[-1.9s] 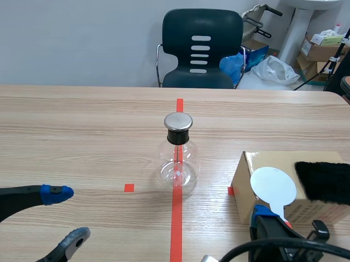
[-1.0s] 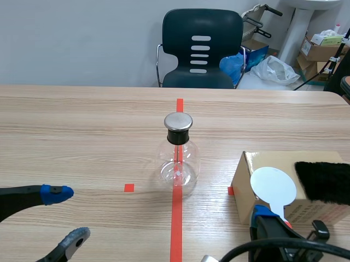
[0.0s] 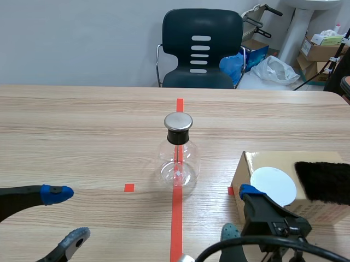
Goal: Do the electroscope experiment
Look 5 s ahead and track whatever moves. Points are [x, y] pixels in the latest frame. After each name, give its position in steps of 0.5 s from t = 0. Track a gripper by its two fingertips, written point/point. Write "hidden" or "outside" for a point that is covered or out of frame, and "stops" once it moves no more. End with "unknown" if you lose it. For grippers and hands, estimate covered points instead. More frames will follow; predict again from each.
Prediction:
robot's right gripper: [225, 230]/[241, 196] [234, 249]/[256, 207] [250, 253]/[273, 211] [254, 255]/[279, 212] [255, 255]/[281, 212] [267, 249]/[283, 223] [271, 239]/[277, 229] [272, 231]/[273, 230] stops

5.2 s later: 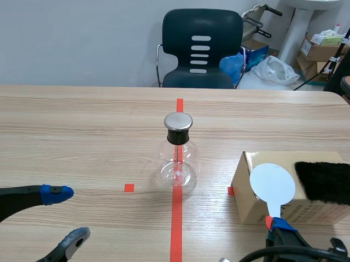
white round paddle with red-taped handle: [273, 193] [273, 193] [273, 193] [273, 193] [279, 186] [301, 159] [305, 118] [260, 101] [239, 115] [238, 123] [241, 122]
robot's left gripper: [73, 198]/[86, 229] [73, 198]/[86, 229] [73, 198]/[86, 229] [72, 196]/[85, 226] [76, 200]/[84, 219] [85, 162]/[85, 162] [96, 179]/[96, 179] [119, 183]/[119, 183] [131, 174]/[131, 174] [142, 180]/[142, 180] [142, 178]/[142, 178]
robot's right gripper: [272, 231]/[273, 230] [272, 231]/[273, 230] [272, 231]/[273, 230] [272, 231]/[273, 230] [271, 230]/[272, 229] [306, 185]/[307, 184] [301, 144]/[302, 144] [255, 137]/[256, 136] [237, 145]/[237, 144] [241, 148]/[241, 147] [240, 146]/[241, 146]

